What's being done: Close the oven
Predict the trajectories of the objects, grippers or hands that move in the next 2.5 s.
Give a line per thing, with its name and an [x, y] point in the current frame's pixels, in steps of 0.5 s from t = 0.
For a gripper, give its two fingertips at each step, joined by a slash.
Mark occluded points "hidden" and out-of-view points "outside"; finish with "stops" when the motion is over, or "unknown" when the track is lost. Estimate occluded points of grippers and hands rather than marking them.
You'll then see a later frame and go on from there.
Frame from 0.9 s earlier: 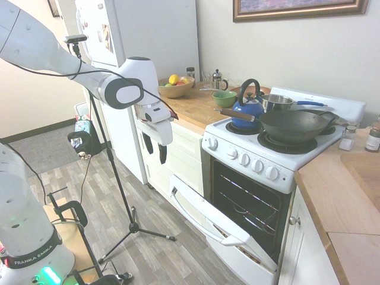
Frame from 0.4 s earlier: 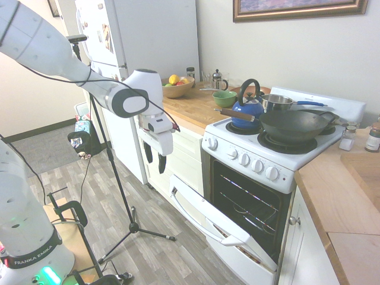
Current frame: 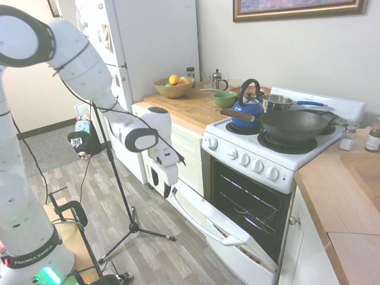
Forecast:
white oven door: [223, 224] [223, 224] [224, 223] [230, 219] [236, 215] [242, 211]
gripper: [167, 196]/[158, 185] [179, 210]/[170, 199] [195, 211]/[185, 200] [201, 191]/[190, 184] [216, 183]/[204, 177] [223, 170]/[212, 164]

